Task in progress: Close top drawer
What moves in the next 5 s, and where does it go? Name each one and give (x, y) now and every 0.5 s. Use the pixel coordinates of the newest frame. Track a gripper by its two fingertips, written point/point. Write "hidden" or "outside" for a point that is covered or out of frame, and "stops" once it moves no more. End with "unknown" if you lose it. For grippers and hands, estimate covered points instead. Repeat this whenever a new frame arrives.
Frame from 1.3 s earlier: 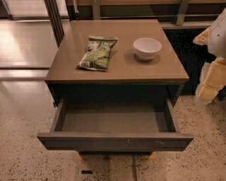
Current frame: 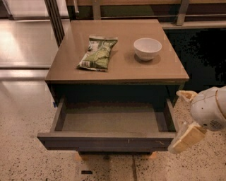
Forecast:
grey top drawer: (115, 124) (115, 124) (115, 124) (115, 124) (115, 124) (115, 124) (115, 124) (115, 122) (115, 119) (116, 115) (116, 111)
robot gripper: (177, 93)/(171, 151) (174, 112)/(166, 146) (168, 124)/(167, 130) (166, 133)/(165, 138) (164, 141)/(164, 145) (161, 151)/(161, 153) (156, 162)/(156, 165) (153, 155)/(154, 158) (151, 150)/(152, 153) (150, 147)/(150, 149) (149, 142)/(149, 145)

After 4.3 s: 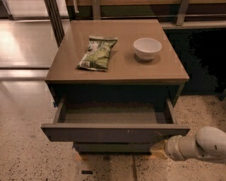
grey top drawer: (115, 117) (116, 112) (116, 108) (116, 105) (116, 103) (116, 99) (116, 97) stops
robot gripper: (150, 148)/(151, 151) (149, 144)/(150, 146) (148, 139)/(148, 141) (148, 131)/(148, 133) (148, 122)/(148, 124) (146, 116)/(147, 119) (145, 112)/(145, 114) (145, 110)/(145, 112) (149, 123)/(149, 125) (155, 142)/(155, 145) (158, 147)/(155, 155)

